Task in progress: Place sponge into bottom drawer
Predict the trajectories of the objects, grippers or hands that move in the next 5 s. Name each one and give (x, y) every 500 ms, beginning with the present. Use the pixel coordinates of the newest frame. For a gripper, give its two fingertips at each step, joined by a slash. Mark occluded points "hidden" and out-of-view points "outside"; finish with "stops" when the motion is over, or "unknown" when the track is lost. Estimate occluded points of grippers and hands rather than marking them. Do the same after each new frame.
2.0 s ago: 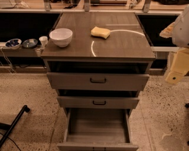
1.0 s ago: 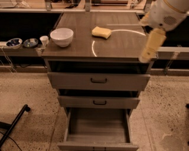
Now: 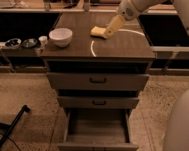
yellow sponge: (101, 32) (101, 32) (101, 32) (101, 32) (101, 32) (99, 33) (95, 35) (97, 36) (105, 32) (111, 32) (115, 39)
robot gripper: (105, 37)/(111, 12) (94, 33)/(102, 11) (86, 32)/(95, 12) (86, 37)/(96, 16) (91, 41)/(100, 21) (94, 42)/(101, 25) (96, 40)/(99, 32) (99, 40)/(101, 32) (107, 37)/(109, 28) (114, 37)/(115, 27) (118, 45)/(119, 34)

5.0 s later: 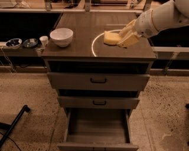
yellow sponge: (115, 39) (112, 53) (110, 70) (111, 76) (112, 82) (113, 89) (115, 95) (115, 101) (115, 108) (115, 113) (114, 116)
robot gripper: (118, 45)/(119, 34) (114, 59)/(116, 48) (111, 76)/(113, 66) (113, 82)/(114, 72) (114, 88)/(115, 79) (115, 94)/(116, 86) (117, 101)/(118, 92) (117, 107)/(118, 99) (118, 113)/(118, 105) (117, 118)/(117, 110) (116, 121)/(116, 113)

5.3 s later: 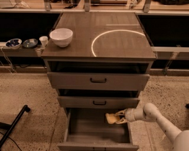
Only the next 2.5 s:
yellow sponge: (113, 119) (112, 122) (111, 124) (110, 126) (110, 131) (111, 136)
robot gripper: (115, 123)/(115, 115) (115, 126)/(113, 118) (113, 128)/(113, 120) (113, 131)/(112, 123) (114, 134)/(112, 120) (116, 138)/(113, 115)

